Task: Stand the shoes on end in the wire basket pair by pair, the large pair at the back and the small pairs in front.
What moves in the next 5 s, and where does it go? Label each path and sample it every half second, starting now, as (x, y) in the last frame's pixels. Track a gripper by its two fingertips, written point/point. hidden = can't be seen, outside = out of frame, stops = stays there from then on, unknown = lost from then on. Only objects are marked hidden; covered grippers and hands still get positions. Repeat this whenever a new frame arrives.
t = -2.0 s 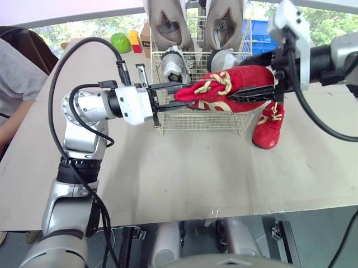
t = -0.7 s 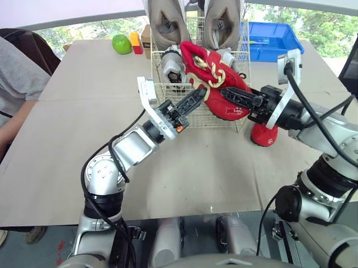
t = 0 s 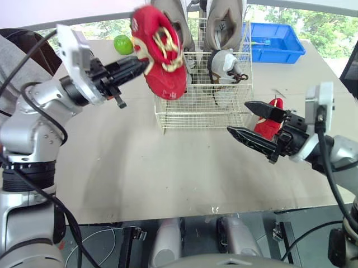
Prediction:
small red shoe with cream laces: (159, 52) (178, 71) (183, 80) (188, 89) (193, 97) (194, 97) (194, 96) (191, 96) (191, 95) (190, 97) (190, 98)
small red shoe with cream laces: (269, 123) (269, 123) (269, 123) (268, 123) (268, 123) (268, 123) (271, 110) (268, 42) (233, 69) (229, 77) (231, 84)
left gripper: (147, 59)/(149, 63) (167, 75)/(169, 78) (161, 72)/(165, 82) (156, 68)/(161, 85) (160, 76)/(167, 99) (201, 130)/(211, 156) (200, 138)/(209, 165) (194, 135)/(204, 159) (185, 131)/(196, 152) (182, 132)/(193, 153) (182, 133)/(193, 154)
right gripper: (227, 128)/(244, 103) (229, 143)/(245, 112) (234, 140)/(252, 114) (240, 138)/(259, 115) (248, 132)/(269, 115) (267, 115)/(288, 108) (273, 110)/(278, 107) (274, 51)/(285, 48) (238, 77)/(246, 72) (233, 87)/(242, 81) (231, 98)/(243, 90)

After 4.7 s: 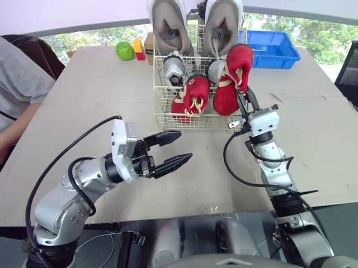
small red shoe with cream laces: (190, 98) (190, 98) (191, 98) (190, 99) (191, 98) (179, 98) (179, 98) (194, 98) (202, 99) (207, 97) (196, 96)
small red shoe with cream laces: (233, 80) (229, 87) (226, 94) (227, 98) (230, 98) (230, 98) (229, 98) (230, 98) (235, 99) stops
left gripper: (182, 133)/(193, 154) (182, 133)/(193, 154) (181, 133)/(193, 153) (178, 123)/(192, 140) (171, 93)/(192, 107) (142, 96)/(166, 102) (133, 99)/(157, 104) (142, 102)/(164, 109) (161, 123)/(181, 135) (186, 89)/(208, 109) (184, 86)/(192, 93)
right gripper: (237, 90)/(246, 84) (228, 103)/(242, 94) (219, 116)/(239, 103) (219, 133)/(239, 114) (226, 134)/(244, 112) (221, 121)/(239, 95) (211, 111)/(230, 85) (216, 114)/(235, 89) (231, 120)/(251, 98) (231, 128)/(250, 104) (230, 133)/(251, 108)

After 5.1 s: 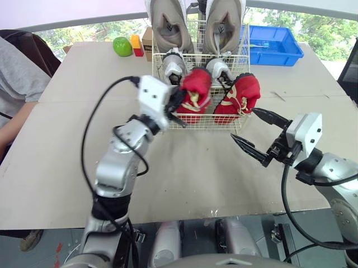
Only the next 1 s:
small red shoe with cream laces: (193, 95) (178, 97) (172, 98)
left gripper: (182, 88)/(186, 90) (166, 90)/(171, 94) (151, 100)/(166, 105)
right gripper: (230, 134)/(251, 109) (225, 132)/(244, 107) (226, 137)/(244, 113)

